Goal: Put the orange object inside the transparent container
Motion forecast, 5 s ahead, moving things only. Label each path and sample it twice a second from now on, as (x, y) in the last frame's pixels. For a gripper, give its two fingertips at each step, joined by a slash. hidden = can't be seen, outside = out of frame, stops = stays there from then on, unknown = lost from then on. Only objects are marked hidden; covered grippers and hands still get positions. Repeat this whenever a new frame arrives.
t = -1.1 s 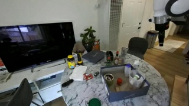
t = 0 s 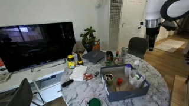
small orange object: (119, 82) (119, 82) (119, 82) (119, 82) (119, 82) (119, 82) (119, 82) (119, 81) (119, 79) (121, 74) (132, 64)
gripper: (151, 45)/(151, 51) (134, 55)/(133, 62) (133, 56)/(131, 64) (128, 66)/(122, 73) (124, 69)/(118, 76) (125, 75)/(119, 80) (124, 77)/(119, 83) (121, 77)/(116, 83) (121, 80)/(119, 83) (118, 73)/(115, 76) (136, 61)/(133, 64)

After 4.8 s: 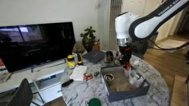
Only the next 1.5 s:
small orange object: (127, 66) (139, 62) (138, 70) (136, 79)
gripper: (128, 64)/(125, 68) (141, 61)/(138, 63) (143, 60)/(138, 64) (140, 59)/(134, 62)

